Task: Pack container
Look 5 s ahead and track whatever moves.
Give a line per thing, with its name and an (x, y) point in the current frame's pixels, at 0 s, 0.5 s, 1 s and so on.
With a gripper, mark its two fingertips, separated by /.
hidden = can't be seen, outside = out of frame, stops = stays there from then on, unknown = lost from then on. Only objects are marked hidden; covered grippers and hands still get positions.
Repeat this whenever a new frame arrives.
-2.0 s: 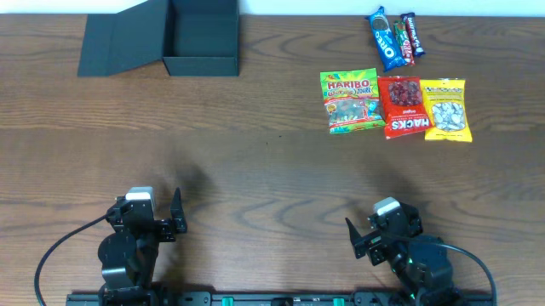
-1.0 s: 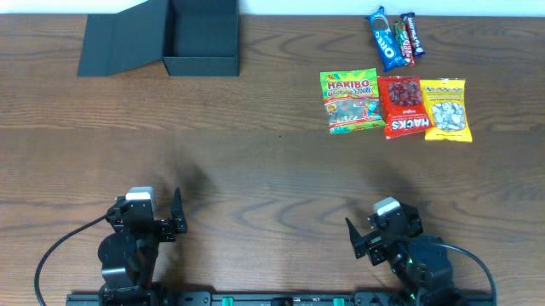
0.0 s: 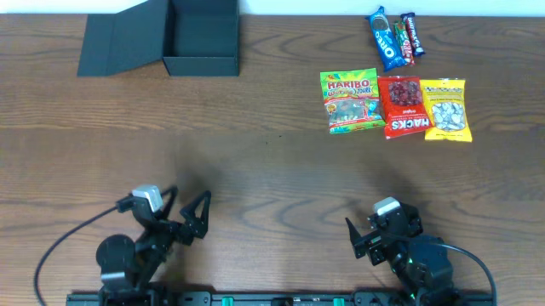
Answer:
black box with hinged lid: (165, 38) (165, 38) (165, 38) (165, 38) (165, 48) (166, 74) (167, 92) (167, 92) (167, 92) (169, 93) (179, 93)
left gripper: (209, 191)/(175, 186) (201, 135)/(181, 128) (194, 79)/(187, 69) (215, 54)/(213, 39) (218, 73)/(216, 57) (215, 97)/(214, 83) (213, 110)/(214, 96) (236, 91)/(240, 73) (259, 106)/(264, 89) (250, 110)/(243, 100) (252, 119)/(243, 112)

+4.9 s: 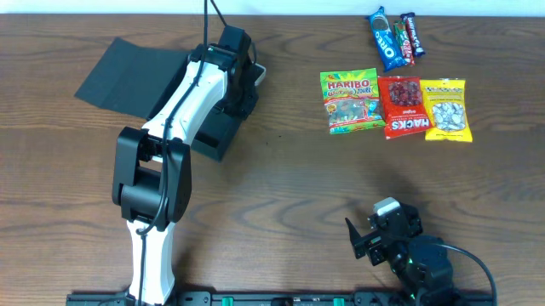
black box with hinged lid: (171, 94) (211, 90) (253, 97) (274, 101) (276, 100) (277, 96) stops
left gripper: (247, 116)/(238, 107) (270, 135)/(260, 130) (301, 160)/(291, 158) (318, 171)/(308, 169) (319, 168)/(311, 167) (320, 161)/(309, 159) (266, 115)/(267, 98) (240, 109)/(241, 88) (233, 106)/(233, 84) (235, 96)/(235, 73) (238, 87)/(239, 63)
right gripper: (347, 218)/(399, 202) (347, 218)/(399, 202) (347, 218)/(399, 202) (347, 218)/(399, 202) (347, 218)/(399, 202) (347, 218)/(399, 202) (347, 218)/(399, 202) (346, 214)/(393, 195) (337, 200)/(376, 179) (365, 154)/(398, 154) (355, 127)/(356, 112)

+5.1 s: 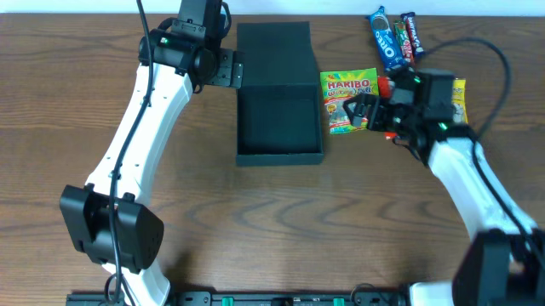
green Haribo bag: (352, 101) (351, 102) (347, 101) (350, 85) (334, 72) (268, 103) (259, 114) (264, 123) stops
left gripper: (238, 85)/(240, 61) (238, 85)/(240, 61) (238, 85)/(240, 61) (225, 78)/(226, 53) (207, 68)/(206, 41) (195, 65)/(194, 37) stops
right gripper: (352, 122)/(345, 103) (345, 117)/(346, 104) (349, 117)/(350, 106) (356, 105)/(357, 95) (343, 96)/(344, 86) (280, 117)/(282, 107) (268, 126)/(270, 116) (266, 123)/(267, 104) (300, 98)/(302, 75) (345, 69)/(346, 44) (373, 57)/(380, 39)

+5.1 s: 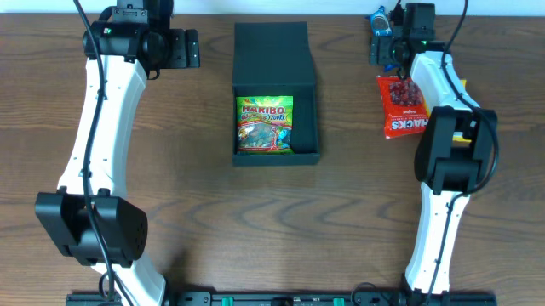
blue Oreo pack: (385, 39) (382, 41) (379, 43) (369, 54) (352, 73) (301, 119) (298, 125) (300, 126) stops
right gripper: (373, 59)/(383, 44) (372, 62)/(382, 50) (372, 64)/(382, 56) (367, 80)/(378, 72) (353, 103)/(365, 94) (296, 140)/(305, 132) (285, 141)/(295, 130) (293, 140)/(296, 118) (289, 151)/(290, 135) (331, 126)/(333, 110) (430, 103)/(436, 87)

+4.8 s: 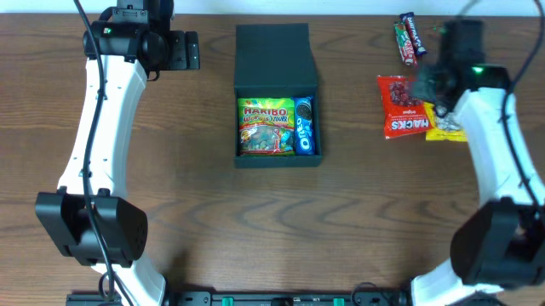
yellow candy bag: (446, 110) (446, 110) (460, 99) (473, 88) (447, 59) (324, 66) (272, 105) (260, 124) stops
red Hacks bag: (404, 107) (404, 107) (400, 104) (396, 101) stops
left gripper: (196, 66)/(195, 37) (196, 66)/(195, 37) (196, 66)/(195, 37) (196, 66)/(196, 37) (196, 65)/(195, 36) (192, 61)/(191, 32) (180, 59)/(179, 29) stops
right gripper: (412, 94)/(417, 78) (465, 121)/(473, 105) (472, 108)/(478, 95) (478, 95)/(483, 85) (454, 69)/(456, 61) (337, 63)/(337, 55) (277, 96)/(277, 86) (257, 122)/(257, 103) (272, 119)/(268, 97) (272, 119)/(267, 100) (289, 117)/(287, 99)

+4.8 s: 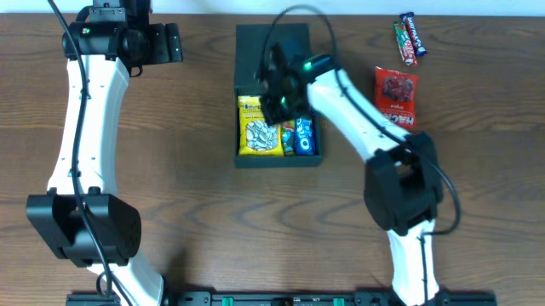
red Hacks bag: (394, 99) (394, 99) (394, 99) (396, 90) (368, 70) (272, 110) (265, 118) (259, 125) stops
right gripper: (268, 122)/(264, 104) (321, 111)/(321, 91) (374, 100)/(379, 78) (379, 97)/(383, 80) (358, 78)/(360, 59) (266, 116)/(263, 96) (252, 112)/(251, 92) (247, 110)/(246, 89) (277, 108)/(274, 88) (332, 77)/(331, 58) (388, 46)/(388, 29)

